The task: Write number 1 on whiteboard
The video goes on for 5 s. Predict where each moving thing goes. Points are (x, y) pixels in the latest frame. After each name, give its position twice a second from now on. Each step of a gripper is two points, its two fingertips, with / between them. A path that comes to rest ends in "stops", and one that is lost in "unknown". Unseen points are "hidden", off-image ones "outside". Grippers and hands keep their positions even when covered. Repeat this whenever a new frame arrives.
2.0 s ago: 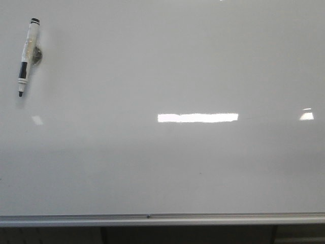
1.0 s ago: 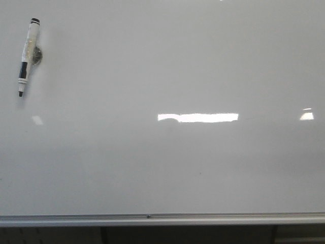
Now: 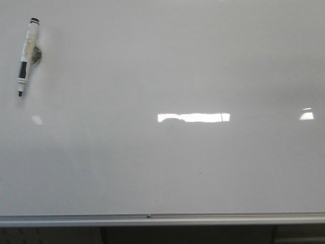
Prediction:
white marker with taped magnet: (28, 57) (28, 57) (28, 57) (28, 57) (28, 57) (28, 57) (28, 57) (27, 57) (36, 54) (83, 29) (121, 27)
left gripper: outside outside outside outside outside (26, 66)/(27, 27) (29, 72)/(38, 39) (32, 78)/(50, 52) (35, 77)/(45, 55) (73, 58)/(67, 44) (108, 60)/(100, 45)

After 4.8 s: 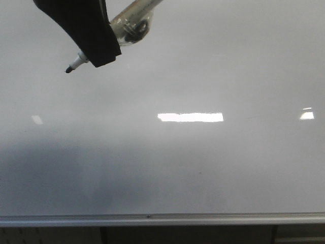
white marker with taped magnet: (120, 27) (122, 27) (123, 28) (151, 23) (296, 8) (324, 39) (322, 34) (321, 24) (324, 32) (274, 23) (242, 11)
left gripper: (108, 59)/(99, 45) (109, 61)/(100, 45) (110, 62)/(102, 46) (93, 48)/(86, 35) outside outside outside outside outside outside (211, 27)/(202, 9)
right gripper: outside outside outside (185, 15)/(182, 3) outside outside outside outside outside (296, 15)/(297, 23) (297, 16)/(290, 17)

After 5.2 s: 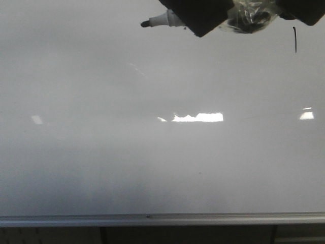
white marker with taped magnet: (238, 8) (238, 9) (115, 26) (43, 40) (8, 50) (10, 55) (11, 58) stops
left gripper: (211, 27)/(202, 9) (205, 26)/(198, 11) (101, 38)/(92, 28) (38, 52)/(40, 38) (6, 62)/(16, 42) (7, 63)/(9, 39) outside outside outside outside outside
right gripper: (297, 16)/(286, 13) (299, 17)/(288, 14) (304, 10)/(306, 4) (305, 7)/(310, 2) (304, 6)/(310, 2) (305, 5)/(311, 1) outside outside outside outside outside

